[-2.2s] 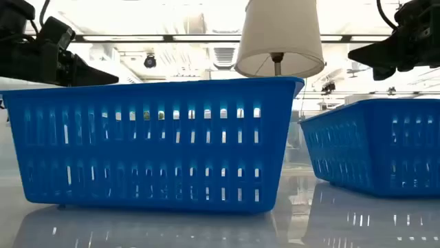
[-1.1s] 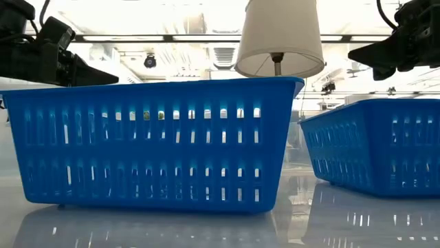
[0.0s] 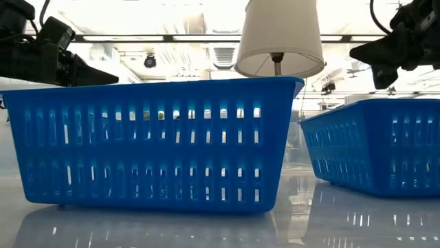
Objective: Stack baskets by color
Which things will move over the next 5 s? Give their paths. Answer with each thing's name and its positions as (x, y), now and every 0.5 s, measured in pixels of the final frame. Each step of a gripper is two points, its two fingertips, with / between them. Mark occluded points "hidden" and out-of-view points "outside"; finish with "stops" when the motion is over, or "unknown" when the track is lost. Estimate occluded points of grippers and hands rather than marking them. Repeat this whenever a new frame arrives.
blue slotted basket: (390, 146) (390, 146) (390, 146) (390, 146) (390, 146) (390, 146) (390, 146) (390, 146) (390, 146) (385, 145) (368, 128)
robot's left gripper: (114, 83)/(114, 83) (116, 60)/(116, 60) (114, 38)/(114, 38) (114, 35)/(114, 35) stops
robot's right gripper: (332, 66)/(332, 66) (331, 60)/(331, 60) (333, 50)/(333, 50) (317, 40)/(317, 40) (291, 33)/(291, 33) (297, 41)/(297, 41) (325, 49)/(324, 50) (341, 59)/(325, 71) (351, 123)/(335, 123) (349, 133)/(335, 131) (341, 132)/(340, 132)

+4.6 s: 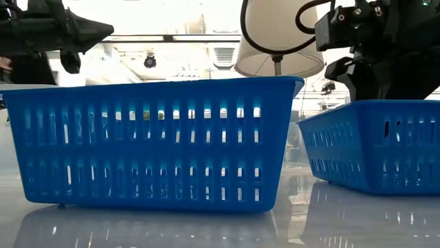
blue slotted basket: (384, 145) (364, 124) (344, 102) (331, 93) (338, 107) (353, 121) (358, 131) (358, 131) (360, 140) (362, 146) (362, 146)
robot's left gripper: (113, 33)/(113, 33) (113, 33)/(113, 33) (112, 32)/(112, 32) (97, 6)/(97, 6) (99, 9)/(99, 9) (100, 9)/(100, 9) (100, 10)/(100, 10) (102, 12)/(102, 12) (102, 13)/(102, 13) (107, 18)/(107, 18) (123, 30)/(123, 30)
robot's right gripper: (348, 132)/(335, 131) (341, 129)/(341, 129) (321, 57)/(321, 57) (326, 81)/(326, 81) (335, 92)/(335, 92) (346, 106)/(347, 106) (343, 111)/(347, 110) (347, 109)/(350, 108) (350, 120)/(351, 119) (342, 115)/(349, 112) (318, 86)/(324, 86)

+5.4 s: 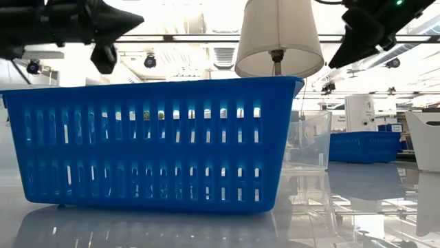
clear plastic bin: (41, 132) (41, 132) (41, 132) (41, 132) (42, 128) (47, 106) (55, 90) (62, 86) (69, 85) (76, 81) (84, 77)
robot's left gripper: (140, 16)/(140, 16) (149, 22)/(149, 22) (81, 20)/(80, 20) (54, 54)/(36, 40) (35, 97)/(17, 93) (3, 64)/(3, 64) (8, 28)/(8, 28) (14, 30)/(14, 30) (19, 30)/(19, 30) (32, 27)/(32, 27) (41, 26)/(41, 26)
robot's right gripper: (315, 66)/(319, 66) (324, 51)/(325, 52) (328, 44)/(328, 45) (332, 43)/(330, 45) (335, 43)/(332, 46) (331, 35)/(327, 38) outside outside (151, 38)/(141, 39) (134, 63)/(124, 61) (128, 52)/(124, 52)

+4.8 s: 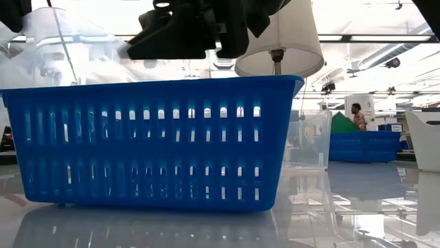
clear plastic bin: (80, 77) (90, 78) (110, 77) (169, 72) (230, 68) (260, 75) (262, 81) (262, 88) (264, 100) (268, 127) (268, 127)
robot's left gripper: (34, 27)/(34, 27) (48, 25)/(48, 25) (80, 15)/(63, 13) outside outside outside outside outside outside outside outside
robot's right gripper: (129, 54)/(122, 53) (129, 56)/(129, 56) (127, 54)/(127, 54) (148, 35)/(148, 35) (210, 43)/(210, 43) (232, 53)/(232, 53) (231, 61)/(231, 61) (229, 60)/(229, 61) (237, 69)/(237, 69) (239, 74)/(237, 76) (260, 56)/(257, 60)

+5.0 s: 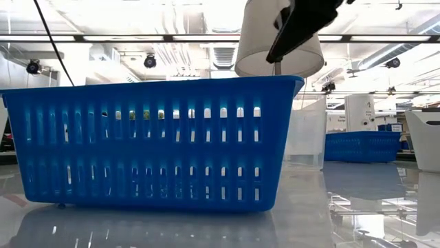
white plastic bin: (2, 127) (2, 127) (2, 127) (2, 127) (2, 127) (2, 127) (2, 127) (3, 128) (7, 131) (16, 131) (45, 138)
robot's left gripper: outside (140, 8)/(139, 4) (156, 63)/(156, 60) (153, 118)/(149, 124) (154, 128)/(150, 133) (114, 87)/(119, 82) outside outside outside outside outside
robot's right gripper: (260, 56)/(257, 60) (270, 32)/(265, 40) (277, 44)/(271, 51) (278, 46)/(272, 53) (278, 46)/(272, 53) (281, 51)/(275, 57) (294, 71)/(287, 77) (305, 57)/(297, 64) (309, 49)/(300, 57) (309, 49)/(300, 57) (305, 44)/(297, 52)

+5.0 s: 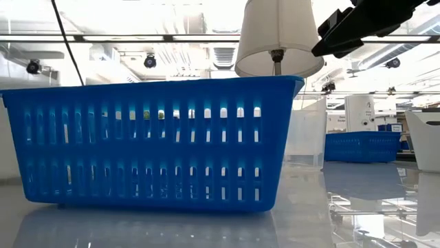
white plastic bin: (45, 138) (79, 138) (79, 138) (79, 138) (70, 138) (63, 138) (63, 138) (63, 138) (63, 138) (63, 136) (63, 130)
robot's left gripper: outside (67, 49)/(67, 49) (89, 81)/(83, 83) (88, 120)/(69, 125) (86, 127)/(66, 131) (103, 89)/(96, 89) (67, 121)/(75, 120) (67, 133)/(69, 134) (72, 95)/(72, 95) (95, 53)/(94, 50) (102, 97)/(98, 89)
robot's right gripper: (305, 44)/(297, 52) (304, 41)/(295, 49) (300, 33)/(291, 42) (285, 17)/(278, 29) (275, 11)/(270, 24) (274, 13)/(270, 26) (283, 32)/(277, 41) (285, 36)/(279, 44) (277, 29)/(273, 38) (267, 21)/(263, 31) (269, 14)/(264, 29)

